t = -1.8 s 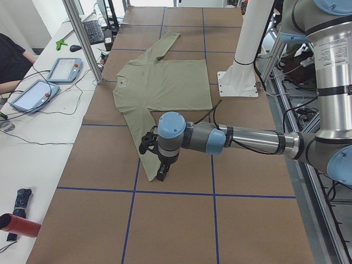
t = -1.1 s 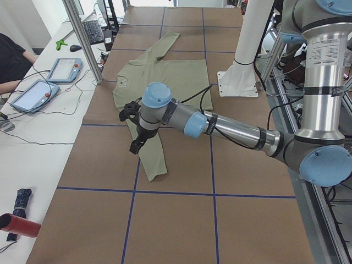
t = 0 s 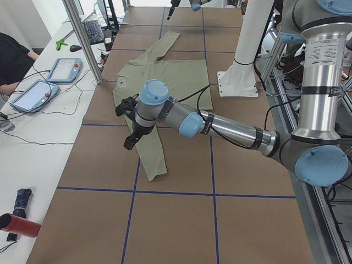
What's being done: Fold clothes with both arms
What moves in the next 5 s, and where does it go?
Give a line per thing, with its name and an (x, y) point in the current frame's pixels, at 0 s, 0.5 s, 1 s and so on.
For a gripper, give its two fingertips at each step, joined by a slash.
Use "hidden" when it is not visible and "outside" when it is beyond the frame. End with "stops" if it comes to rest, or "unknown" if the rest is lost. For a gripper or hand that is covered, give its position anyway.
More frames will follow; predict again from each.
robot's right gripper: (168, 21)/(169, 18) (168, 29)/(169, 27) (168, 32)/(169, 29) (169, 33)/(170, 31) (169, 33)/(169, 31) (170, 33)/(170, 31) (169, 33)/(169, 32) (167, 30)/(167, 30) (163, 20)/(163, 20) (153, 16)/(153, 16) (136, 32)/(137, 32)

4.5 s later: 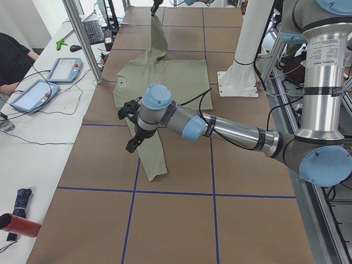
robot's left gripper: (132, 150)/(146, 137) (132, 151)/(146, 137) (132, 151)/(146, 137) (132, 151)/(146, 138) (132, 153)/(146, 139) (132, 153)/(146, 139) (131, 152)/(145, 138) (131, 146)/(144, 133) (137, 154)/(148, 141) (147, 167)/(158, 155) (154, 175)/(165, 164)
robot's right gripper: (153, 16)/(153, 16) (137, 32)/(137, 32) (132, 48)/(133, 47) (135, 60)/(135, 60) (137, 69)/(138, 69) (137, 76)/(139, 73) (130, 73)/(137, 66) (126, 52)/(131, 43) (132, 24)/(132, 18) (146, 8)/(145, 3) (150, 7)/(149, 1)

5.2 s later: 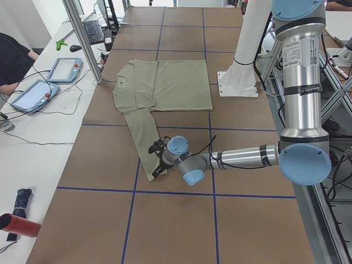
olive green long-sleeve shirt: (157, 96) (157, 96) (157, 96) (157, 96) (157, 95) (157, 94) (157, 92) (157, 90) (159, 88) (161, 86) (162, 86)
robot's left gripper: (156, 174)/(167, 164) (159, 174)/(169, 165) (160, 174)/(168, 166) (160, 174)/(167, 168) (164, 170)/(164, 170) (160, 153)/(161, 153) (135, 125)/(135, 124) (125, 84)/(125, 84) (136, 61)/(136, 60) (147, 60)/(147, 60) (156, 59)/(157, 59)
robot's right gripper: (151, 6)/(150, 1) (152, 6)/(151, 1) (152, 6)/(151, 1) (152, 6)/(151, 1) (152, 6)/(151, 1) (152, 6)/(151, 1) (155, 4)/outside (160, 1)/outside (163, 0)/outside stops

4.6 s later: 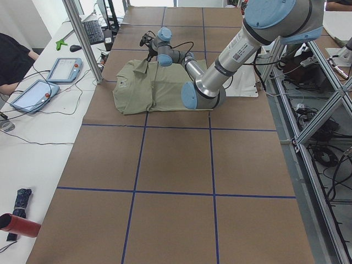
robot's left gripper: (149, 60)/(149, 60) (159, 59)/(159, 59) (162, 58)/(165, 54) (149, 67)/(156, 58) (138, 78)/(145, 69) (140, 85)/(150, 77) (147, 92)/(157, 83) (148, 93)/(158, 84) stops
robot's right gripper: (163, 0)/outside (163, 0)/outside (163, 0)/outside (159, 5)/(158, 0) (154, 18)/(153, 13) (154, 40)/(153, 34) (153, 59)/(153, 51) (155, 69)/(155, 62) (155, 71)/(156, 65) (154, 73)/(154, 68) (155, 74)/(156, 70)

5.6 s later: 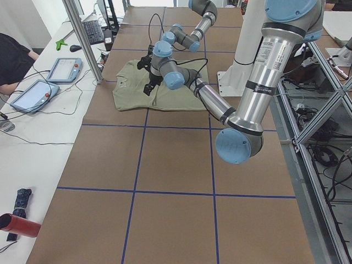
robot's left gripper: (148, 95)/(158, 86) (148, 94)/(158, 85) (148, 94)/(158, 85) (149, 94)/(158, 84) (162, 98)/(168, 85) (185, 102)/(186, 89) (203, 108)/(201, 95) (208, 110)/(206, 100) (210, 111)/(208, 101) stops
robot's right gripper: (156, 68)/(156, 68) (153, 61)/(153, 61) (150, 59)/(150, 58) (151, 57)/(151, 51) (167, 47)/(168, 42) (185, 47)/(187, 43) (192, 49)/(193, 45) stops

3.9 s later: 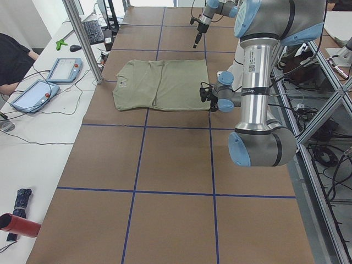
olive green long-sleeve shirt: (162, 85) (162, 85) (162, 85) (162, 85) (161, 84) (161, 84) (161, 84) (161, 84) (162, 83) (166, 81) (170, 79)
robot's left gripper: (210, 111)/(208, 101) (211, 110)/(209, 102) (211, 110)/(210, 103) (211, 107)/(211, 105) (210, 98)/(210, 97) (211, 93)/(210, 93) (211, 93)/(210, 92) (211, 93)/(210, 92) (210, 93)/(210, 92) (211, 92)/(211, 91) (220, 76)/(219, 75)
robot's right gripper: (194, 49)/(195, 46) (194, 49)/(195, 46) (194, 49)/(195, 46) (194, 50)/(195, 47) (196, 53)/(199, 50) (198, 59)/(202, 56) (201, 62)/(204, 58) (202, 63)/(205, 59) (203, 63)/(204, 60) (203, 60)/(203, 60) (209, 43)/(209, 43)

